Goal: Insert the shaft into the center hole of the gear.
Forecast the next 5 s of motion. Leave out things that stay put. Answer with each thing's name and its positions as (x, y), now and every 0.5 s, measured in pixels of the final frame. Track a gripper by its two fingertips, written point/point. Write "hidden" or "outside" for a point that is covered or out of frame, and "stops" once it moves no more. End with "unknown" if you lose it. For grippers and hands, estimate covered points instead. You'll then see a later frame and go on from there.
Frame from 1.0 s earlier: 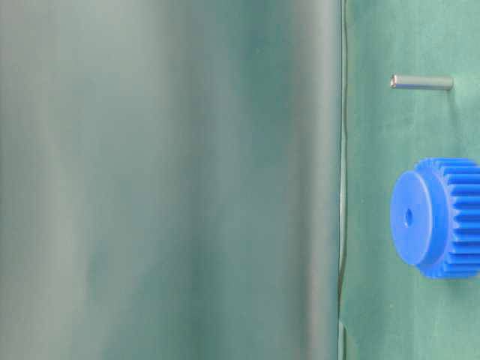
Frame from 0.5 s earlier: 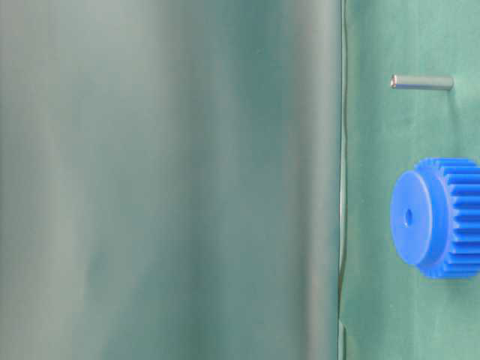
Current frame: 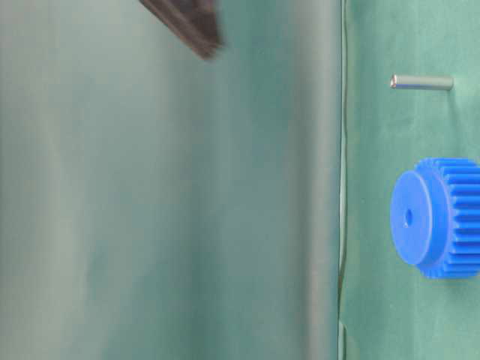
metal shaft: (421, 83) (421, 83) (422, 82) (423, 79) (328, 101) (299, 161) (351, 209) (372, 214) (365, 214) (367, 213) (374, 213)
robot's right gripper: (217, 46)/(217, 56) (394, 98)/(368, 93) (411, 84)/(398, 82) (401, 80)/(395, 79) (294, 88)/(292, 88) (282, 166)/(280, 164) (322, 206)/(318, 203) (365, 219)/(360, 215) (342, 220)/(338, 216) (347, 219)/(344, 214) (360, 224)/(357, 218)

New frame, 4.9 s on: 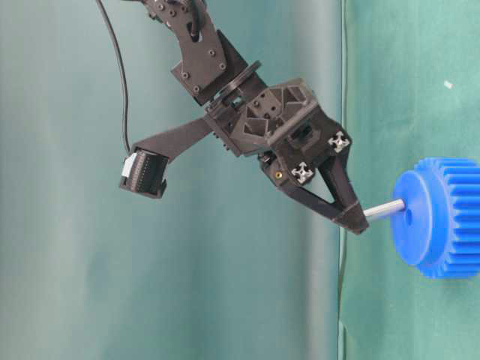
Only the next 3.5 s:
metal shaft: (374, 213) (374, 213) (369, 224) (386, 220) (400, 218) (413, 215) hidden hidden
robot's right gripper: (362, 223)/(358, 217) (353, 231)/(350, 225) (344, 242)/(341, 236) (364, 235)/(361, 229) (377, 230)/(373, 223) (403, 223)/(398, 217) (403, 224)/(398, 218) (416, 242)/(391, 211)

